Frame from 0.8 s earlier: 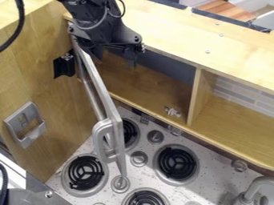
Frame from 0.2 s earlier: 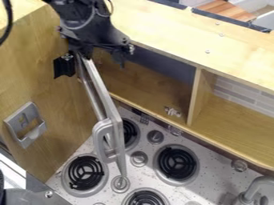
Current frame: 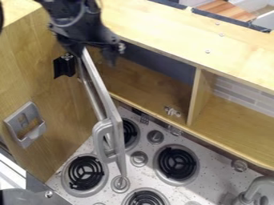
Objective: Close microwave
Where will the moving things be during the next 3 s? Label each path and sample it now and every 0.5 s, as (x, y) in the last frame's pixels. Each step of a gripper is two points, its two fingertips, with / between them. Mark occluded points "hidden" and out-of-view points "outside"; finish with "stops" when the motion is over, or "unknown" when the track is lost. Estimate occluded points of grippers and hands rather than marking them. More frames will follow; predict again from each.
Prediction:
gray microwave door: (98, 98) (98, 98) (98, 98) (104, 96) (113, 91) (121, 84) (128, 78)
black robot gripper: (79, 57)/(113, 66) (57, 67)/(87, 79) (59, 83)/(85, 99) (79, 95)/(103, 112) (95, 92)/(119, 106) (107, 85)/(131, 96) (119, 78)/(143, 86)

